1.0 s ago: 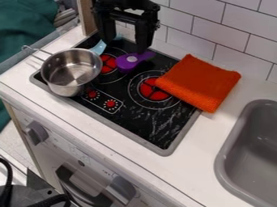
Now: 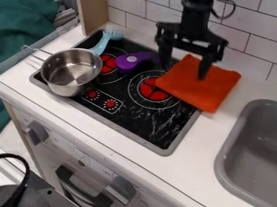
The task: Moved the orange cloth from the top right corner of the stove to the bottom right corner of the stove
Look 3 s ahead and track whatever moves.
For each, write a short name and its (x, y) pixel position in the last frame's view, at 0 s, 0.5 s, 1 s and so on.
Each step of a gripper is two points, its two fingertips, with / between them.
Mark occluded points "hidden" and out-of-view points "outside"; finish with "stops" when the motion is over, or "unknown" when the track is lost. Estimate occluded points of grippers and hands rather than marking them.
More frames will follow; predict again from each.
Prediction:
orange cloth: (199, 83) (199, 83) (198, 83) (195, 86) (164, 102) (153, 109) (159, 98)
black robot gripper: (165, 69)/(201, 80) (174, 72)/(209, 79) (172, 75)/(207, 82) (167, 78)/(201, 86) (134, 92)/(169, 102) (123, 97)/(159, 108) (133, 75)/(171, 86)

